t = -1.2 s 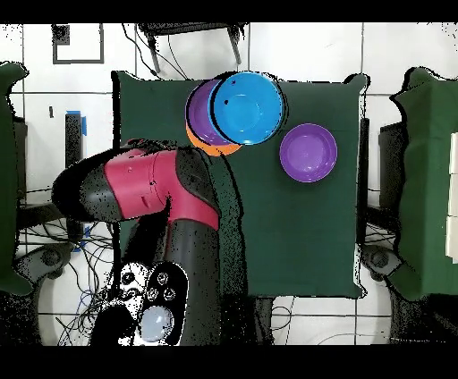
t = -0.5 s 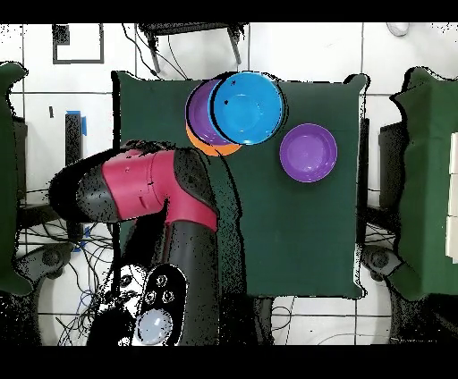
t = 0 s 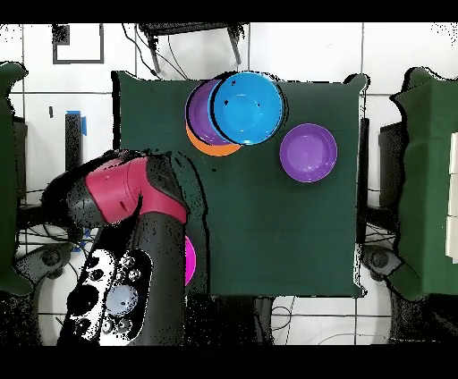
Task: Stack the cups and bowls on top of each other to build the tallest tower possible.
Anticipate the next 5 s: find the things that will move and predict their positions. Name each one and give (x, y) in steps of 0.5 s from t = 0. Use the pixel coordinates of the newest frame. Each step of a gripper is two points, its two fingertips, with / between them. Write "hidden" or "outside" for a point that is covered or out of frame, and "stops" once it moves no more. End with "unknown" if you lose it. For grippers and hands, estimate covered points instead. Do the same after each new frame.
gripper: (152, 149)/(168, 151) (152, 162)/(167, 163) (163, 185)/(177, 187) (160, 207)/(173, 210) (156, 214)/(169, 218) (154, 219)/(166, 223) (148, 221)/(160, 225) (146, 220)/(159, 224) (145, 202)/(158, 207) (138, 190)/(151, 195) (135, 197)/(148, 201)

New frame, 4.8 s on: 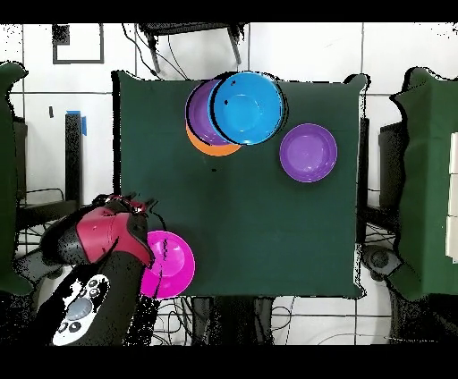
gripper: (134, 198)/(148, 203) (138, 215)/(150, 220) (137, 223)/(149, 229) (137, 223)/(149, 229) (144, 224)/(155, 230) (144, 225)/(155, 230) (141, 231)/(152, 236) (137, 235)/(149, 241) (136, 239)/(147, 245) (137, 242)/(147, 249) (145, 249)/(145, 249)

